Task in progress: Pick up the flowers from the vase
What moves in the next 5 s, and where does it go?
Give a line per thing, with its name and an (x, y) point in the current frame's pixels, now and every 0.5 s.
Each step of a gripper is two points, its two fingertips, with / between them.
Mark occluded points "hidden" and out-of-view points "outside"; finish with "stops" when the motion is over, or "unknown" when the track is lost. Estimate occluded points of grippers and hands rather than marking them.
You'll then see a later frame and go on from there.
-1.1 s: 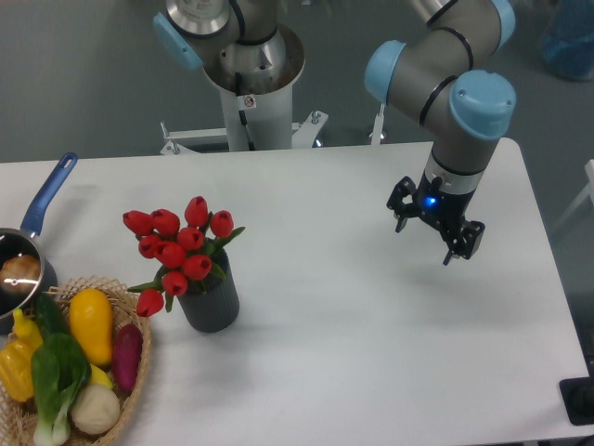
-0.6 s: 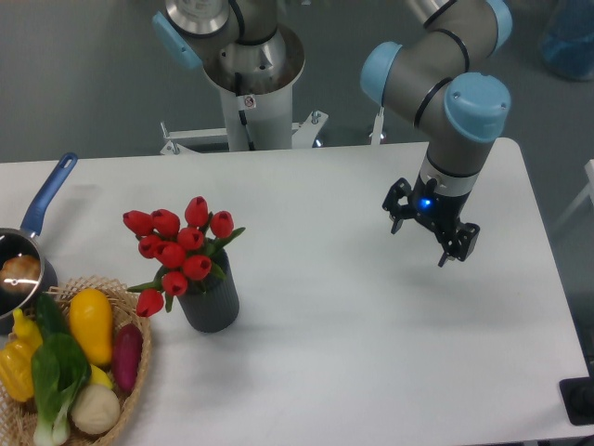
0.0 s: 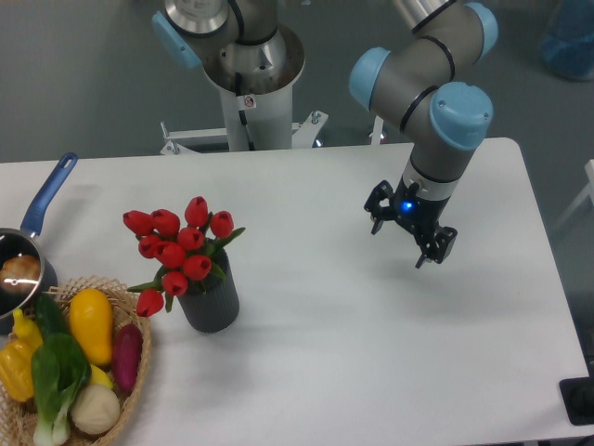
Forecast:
red tulip bouquet: (183, 255) (183, 255) (183, 255) (183, 255) (183, 255) (182, 254) (178, 252) (174, 250) (175, 248) (183, 247) (185, 231)
gripper: (416, 260)/(376, 230) (405, 261)/(364, 230) (369, 275)/(333, 242) (360, 278)/(322, 243) (332, 288)/(291, 252) (283, 288)/(245, 248) (240, 282)/(203, 238) (223, 282)/(189, 237) (208, 272)/(193, 251) (205, 252)/(201, 248) (205, 238)/(202, 235)

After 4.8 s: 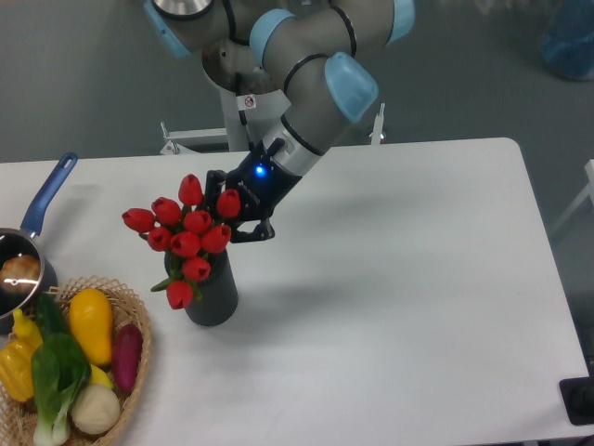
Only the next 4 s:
red tulip bouquet: (186, 239) (184, 221) (192, 210) (200, 200) (214, 186) (245, 164) (299, 151) (335, 183) (359, 205)
gripper: (208, 245)/(206, 242) (201, 231)/(199, 229) (206, 224)/(203, 222) (216, 215)/(213, 213) (223, 203)/(220, 200) (245, 186)/(242, 183) (305, 173)/(301, 171) (353, 195)/(347, 192) (399, 219)/(392, 216)

